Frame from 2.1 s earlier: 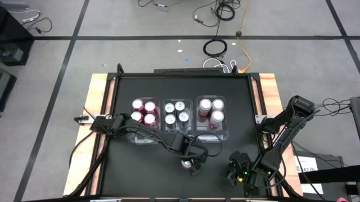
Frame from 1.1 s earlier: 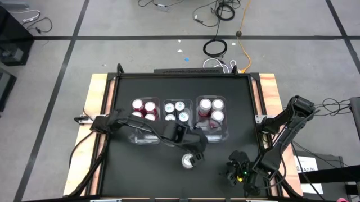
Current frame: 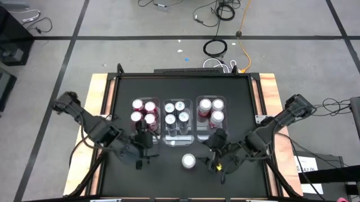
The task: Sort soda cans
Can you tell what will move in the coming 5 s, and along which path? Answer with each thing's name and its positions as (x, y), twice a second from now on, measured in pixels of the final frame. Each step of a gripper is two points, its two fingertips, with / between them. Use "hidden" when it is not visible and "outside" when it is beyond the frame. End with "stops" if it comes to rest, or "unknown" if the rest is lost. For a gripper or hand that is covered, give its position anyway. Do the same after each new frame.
red can with white top: (188, 162) hidden (188, 162) (188, 162) (188, 162) (188, 162) hidden hidden hidden (188, 122) (199, 120)
left gripper: (158, 155)/(157, 139) (142, 138)/(141, 120) (136, 130)/(141, 114) (138, 127)/(140, 111) stops
right gripper: (197, 158)/(204, 144) (186, 162)/(184, 148) (187, 159)/(180, 146) (188, 159)/(182, 145) (189, 160)/(183, 146) (190, 163)/(184, 149) (189, 165)/(184, 153) (189, 167)/(185, 157) (189, 151)/(186, 141) (189, 135)/(187, 125) (200, 126)/(197, 115)

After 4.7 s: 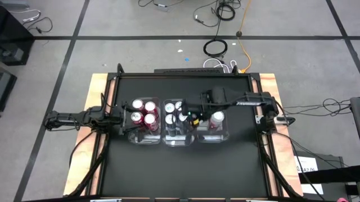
red can with white top: (188, 122) (206, 118) (206, 119) stops
right gripper: (190, 128)/(187, 118) (206, 124)/(204, 113) (206, 125)/(204, 114) (205, 126)/(203, 116) (204, 128)/(202, 116) (204, 128)/(202, 115) (205, 127)/(203, 113) (208, 122)/(205, 108) (209, 130)/(209, 113) (207, 128)/(211, 112) (214, 128)/(215, 114)

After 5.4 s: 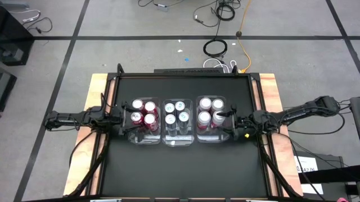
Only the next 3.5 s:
right gripper: (217, 128)/(217, 114) (219, 127)/(218, 113) (224, 126)/(222, 112) (227, 125)/(225, 113) stops

